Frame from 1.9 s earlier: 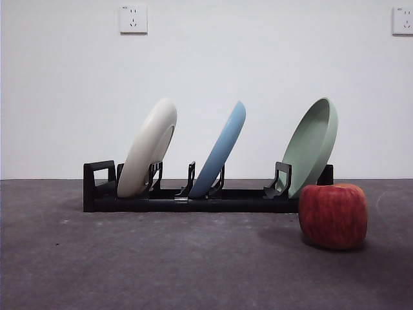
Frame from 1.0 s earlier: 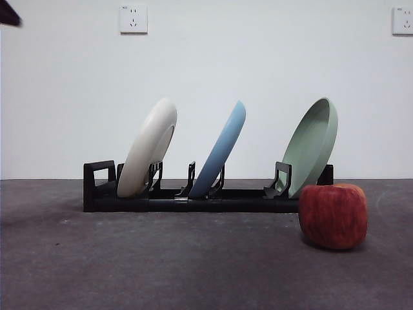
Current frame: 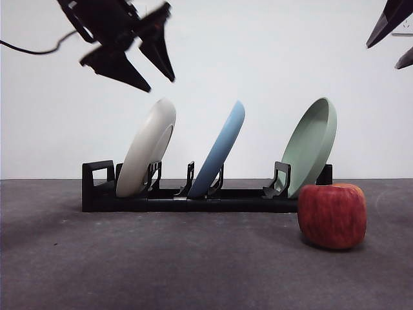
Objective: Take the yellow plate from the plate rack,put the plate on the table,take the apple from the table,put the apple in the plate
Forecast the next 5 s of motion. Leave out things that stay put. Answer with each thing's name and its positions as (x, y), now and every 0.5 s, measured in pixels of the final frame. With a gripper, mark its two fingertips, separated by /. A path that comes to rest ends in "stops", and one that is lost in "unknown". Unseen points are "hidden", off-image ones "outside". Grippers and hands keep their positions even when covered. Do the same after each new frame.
pale cream plate: (147, 148) (136, 115) (99, 62) (69, 51) (138, 179) (152, 235) (153, 239) stops
red apple: (333, 216) (333, 216) (333, 216) (333, 216) (333, 216) (333, 216) (333, 216) (336, 216) (285, 146) (201, 167) (173, 204)
left gripper: (150, 91)/(174, 81) (156, 67)/(168, 64) (161, 52)/(165, 53) outside (195, 159)/(210, 165) (207, 209)/(247, 229) outside outside outside outside outside
right gripper: (367, 47)/(396, 68) (367, 47)/(396, 67) (367, 47)/(395, 67) (366, 46)/(394, 66) (366, 47)/(394, 66) (364, 48)/(395, 68) (305, 87)/(362, 104) (301, 214)/(369, 209) (249, 151)/(315, 150) (162, 179)/(229, 174) (135, 220)/(202, 207)

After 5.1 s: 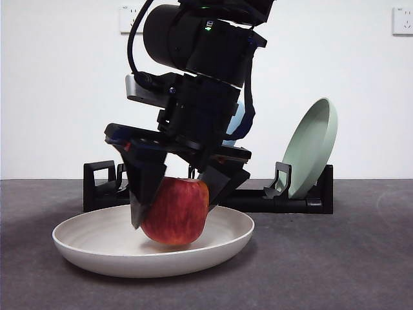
red apple: (174, 211) (165, 216) stops
right gripper: (136, 228)/(204, 212) (129, 198)/(203, 198) (166, 70)/(228, 87) (262, 2)/(295, 5) (351, 13)/(354, 17) (395, 78)/(398, 83) (396, 79)/(399, 84) (396, 79)/(399, 85) (397, 79)/(400, 85) (398, 79)/(402, 85) (401, 79)/(405, 85)

